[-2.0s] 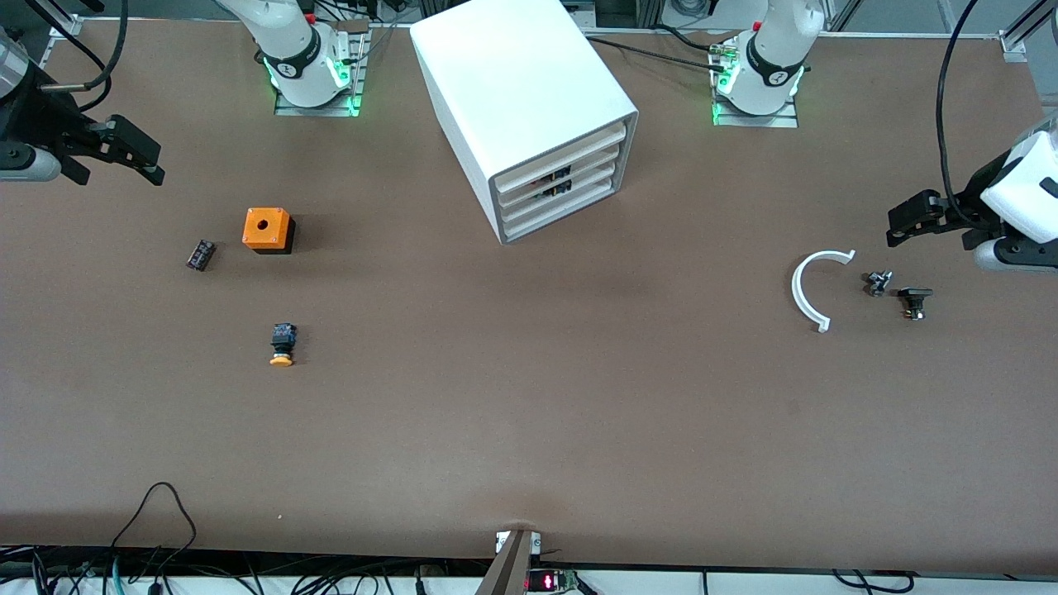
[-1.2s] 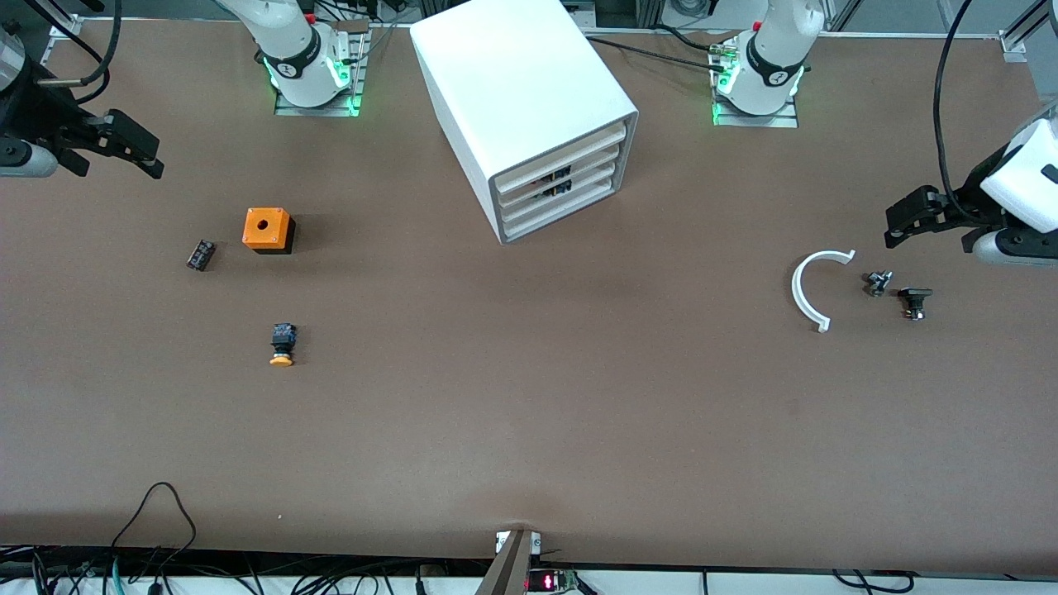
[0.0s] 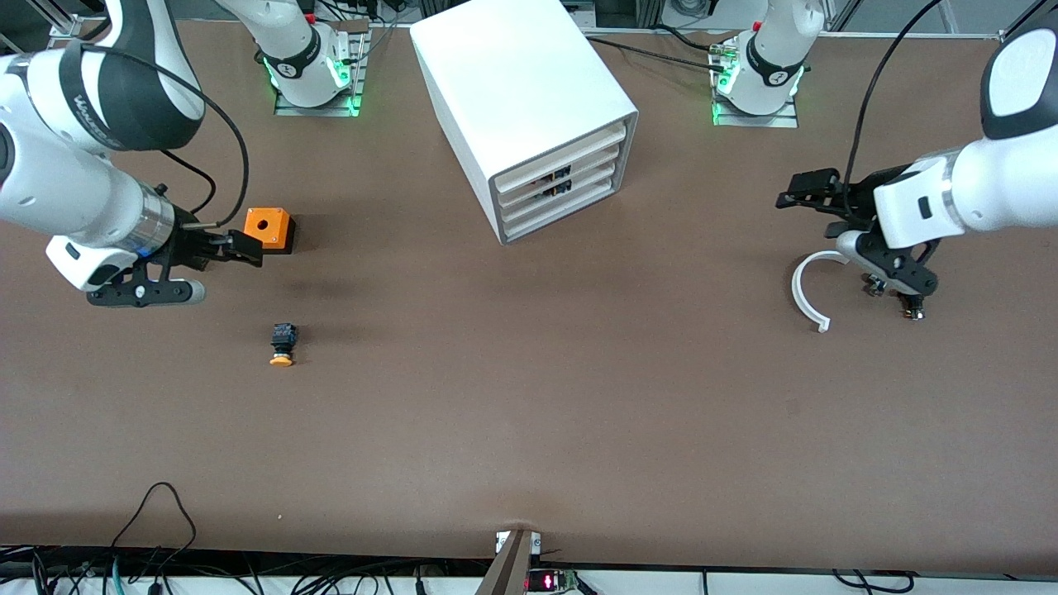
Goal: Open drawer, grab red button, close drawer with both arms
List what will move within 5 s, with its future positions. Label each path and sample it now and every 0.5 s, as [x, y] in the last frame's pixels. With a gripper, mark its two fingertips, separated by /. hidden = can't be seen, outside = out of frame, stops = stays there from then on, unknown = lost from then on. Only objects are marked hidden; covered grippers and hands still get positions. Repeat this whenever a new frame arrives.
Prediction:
white drawer: [542, 139] [542, 139] [542, 139] [542, 139] [542, 139] [542, 139] [545, 144] [565, 179] [577, 202] stops
red push button: [550, 175] [550, 175] [550, 175] [550, 175] [550, 175] [550, 175] [553, 179] [573, 212] [585, 238] stops
robot's left gripper: [782, 203]/[828, 230] [712, 209]/[737, 236] [649, 201]/[659, 225] [616, 172]/[615, 197] [603, 170]/[602, 187] [587, 154]/[587, 167] [589, 163]/[589, 166] [612, 200]/[612, 204] [624, 226]/[624, 230] [643, 234]/[643, 249] [685, 245]/[688, 265]
robot's right gripper: [201, 263]/[257, 261] [241, 279]/[294, 282] [291, 279]/[340, 291] [337, 275]/[383, 293] [386, 271]/[431, 294] [423, 271]/[465, 298] [449, 278]/[488, 311] [480, 276]/[516, 312] [522, 269]/[553, 307] [563, 244]/[591, 282] [580, 223]/[606, 260]

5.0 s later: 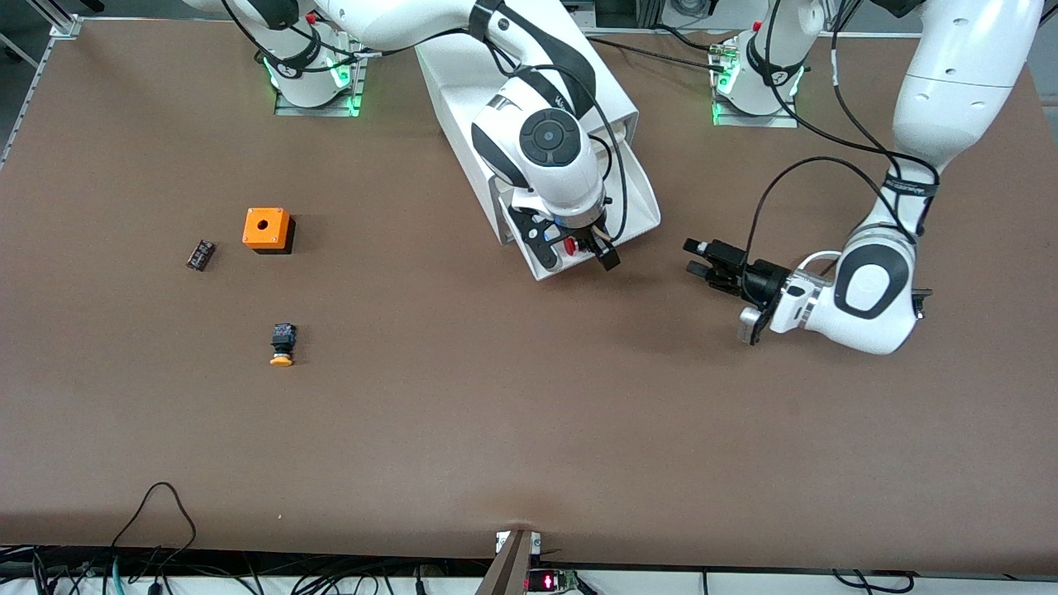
white drawer: [579, 205] [579, 205] [579, 205] [579, 205] [579, 205] [579, 205] [579, 205] [579, 205] [578, 205] [571, 192] [554, 162]
red push button: [585, 243] [585, 243] [584, 242] [569, 245] [506, 275] [423, 308] [356, 339] [330, 353] [332, 347] stops
robot's left gripper: [685, 245]/[688, 265] [720, 248]/[729, 271] [775, 244]/[799, 265] [792, 252]/[828, 270] [788, 263]/[831, 274] [688, 262]/[738, 255] [636, 277]/[683, 260] [617, 284]/[660, 266] [599, 274]/[641, 255] [581, 253]/[624, 238] [560, 225]/[603, 211]
robot's right gripper: [580, 223]/[606, 260] [581, 225]/[600, 254] [586, 232]/[597, 247] [576, 230]/[587, 246] [508, 262]/[525, 275] [410, 294]/[431, 299] [343, 333]/[364, 332] [317, 348]/[337, 345] [322, 342]/[340, 339] [321, 345]/[345, 340] [296, 359]/[344, 350]

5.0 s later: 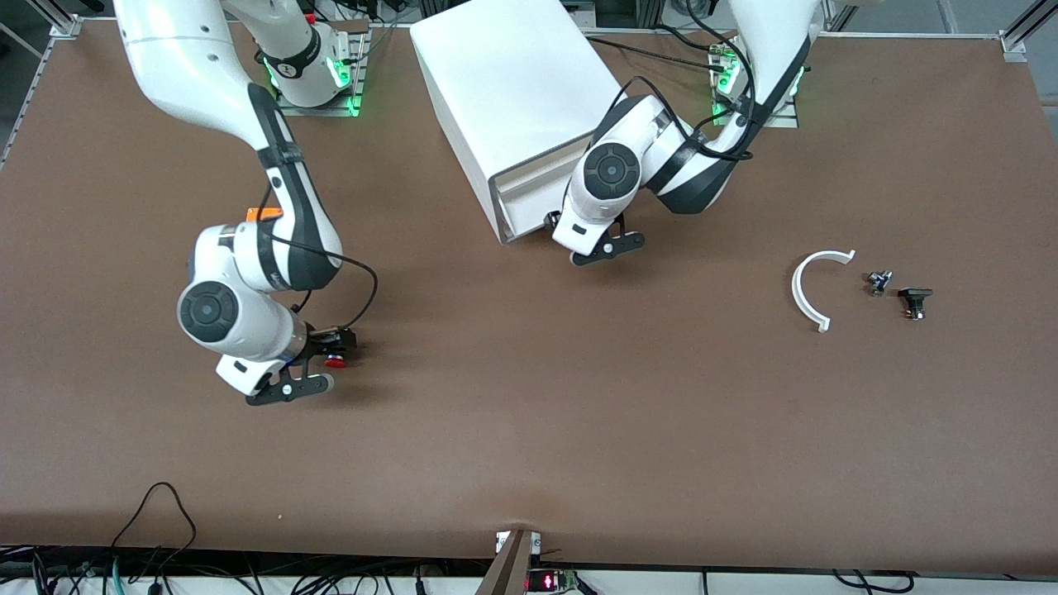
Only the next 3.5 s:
white drawer: [554, 162] [550, 154] [546, 146] stops
robot's left gripper: [560, 225]/[603, 211] [547, 208]/[589, 196] [540, 200]/[583, 189] [558, 231]/[601, 217] [654, 279]/[703, 266] [721, 284]/[777, 286] [853, 239]/[918, 252] [861, 225]/[929, 231]
robot's right gripper: [297, 359]/[344, 350] [266, 349]/[318, 339] [215, 324]/[271, 316] [149, 278]/[210, 273] [108, 216]/[176, 216] [100, 192]/[169, 197] [98, 186]/[170, 186] [100, 181]/[173, 180]

